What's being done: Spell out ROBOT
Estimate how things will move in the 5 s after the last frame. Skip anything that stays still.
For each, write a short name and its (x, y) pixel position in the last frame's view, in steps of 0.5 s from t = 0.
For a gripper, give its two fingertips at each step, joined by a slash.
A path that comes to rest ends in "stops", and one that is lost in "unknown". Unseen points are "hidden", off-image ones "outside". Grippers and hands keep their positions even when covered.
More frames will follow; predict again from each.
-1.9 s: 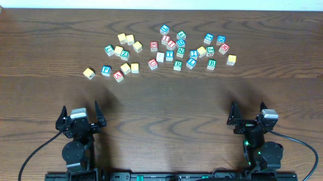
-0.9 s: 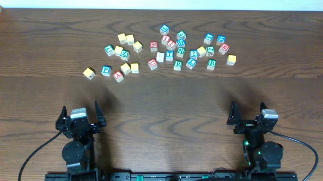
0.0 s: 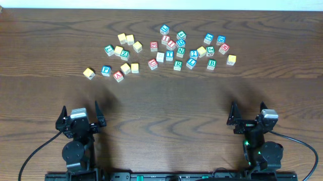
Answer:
robot's left gripper: (66, 108)/(94, 103) (66, 108)/(94, 103) (66, 108)/(94, 103) (66, 108)/(94, 103) (66, 108)/(94, 103) (65, 107)/(94, 102) (64, 107)/(93, 101) (63, 106)/(91, 99) (63, 97)/(91, 90) (63, 63)/(92, 60) (61, 56)/(91, 53)
robot's right gripper: (234, 102)/(260, 103) (234, 102)/(260, 103) (234, 102)/(260, 103) (234, 102)/(260, 103) (234, 102)/(260, 103) (234, 101)/(261, 101) (229, 102)/(255, 100) (226, 104)/(251, 100) (223, 106)/(248, 101) (224, 105)/(249, 101) (224, 87)/(250, 84)

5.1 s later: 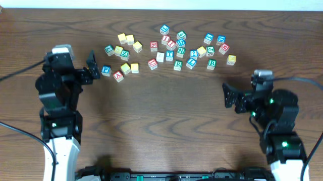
robot's left gripper: (61, 53)/(91, 50) (67, 37)/(97, 36) (71, 36)/(101, 35) (74, 48)/(103, 47) (87, 45)/(111, 40) (112, 43)/(136, 41) (133, 51)/(154, 52) (154, 48)/(174, 50) (167, 57)/(184, 60) (172, 58)/(186, 61) (172, 61)/(183, 64)
robot's right gripper: (225, 83)/(250, 80) (224, 62)/(251, 58) (219, 42)/(243, 39) (215, 42)/(237, 39) (215, 37)/(240, 37) (215, 37)/(241, 39) (217, 39)/(241, 41) (220, 40)/(244, 43) (228, 42)/(253, 47) stops

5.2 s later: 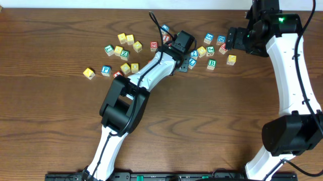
robot's left gripper: (172, 61)/(182, 63) (174, 61)/(183, 63) (175, 63)/(180, 64) (165, 66)/(172, 67) (156, 84)/(163, 85) (156, 84)/(162, 84) (155, 85)/(161, 85) (150, 85)/(156, 84) (150, 87)/(158, 86) (150, 83)/(159, 83) (141, 63)/(152, 63)

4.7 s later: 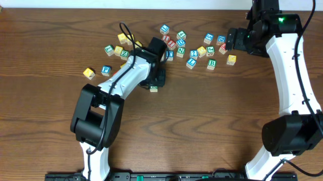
yellow O block: hidden (135, 68) (135, 68) (135, 68) (135, 68) hidden hidden (162, 79) hidden hidden (163, 87)
robot's left gripper: (149, 81)/(158, 82) (130, 54)/(141, 53) (130, 59)/(140, 59) (129, 63)/(140, 62) (128, 63)/(139, 63) (131, 67)/(139, 67) (132, 69)/(138, 69) (154, 73)/(160, 73) (161, 82)/(167, 83) (160, 84)/(166, 85) (159, 84)/(167, 85)
robot's right gripper: (228, 45)/(255, 50) (226, 43)/(253, 48) (221, 43)/(248, 47) (221, 43)/(248, 47) (221, 43)/(248, 47) (221, 44)/(248, 48) stops

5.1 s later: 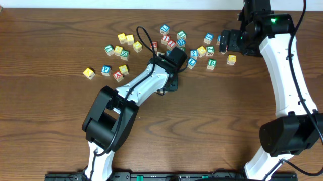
robot's left gripper: (159, 84)/(167, 85) (155, 45)/(166, 45) (123, 24)/(136, 23) (128, 33)/(141, 39) (129, 36)/(141, 43) (129, 42)/(140, 49) (131, 42)/(139, 48) (131, 47)/(138, 52) (131, 51)/(138, 53) (131, 43)/(142, 46) (134, 44)/(139, 46)

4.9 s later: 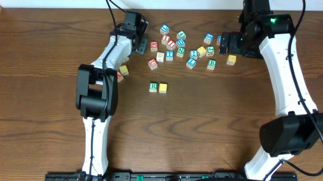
robot's left gripper: (133, 43)/(140, 46) (134, 44)/(139, 46) (137, 34)/(143, 36) (164, 58)/(170, 60) (173, 80)/(179, 81) (172, 85)/(178, 86) (173, 84)/(179, 85) (172, 84)/(180, 85) (166, 69)/(174, 70) (104, 45)/(115, 42) (91, 46)/(101, 43)
robot's right gripper: (223, 49)/(249, 52) (223, 49)/(249, 52) (222, 46)/(249, 50) (224, 46)/(250, 50) (224, 47)/(251, 50) (224, 47)/(251, 50) (224, 47)/(251, 50) (224, 47)/(251, 50) (220, 45)/(245, 49) (191, 60)/(201, 60) (171, 80)/(171, 80)

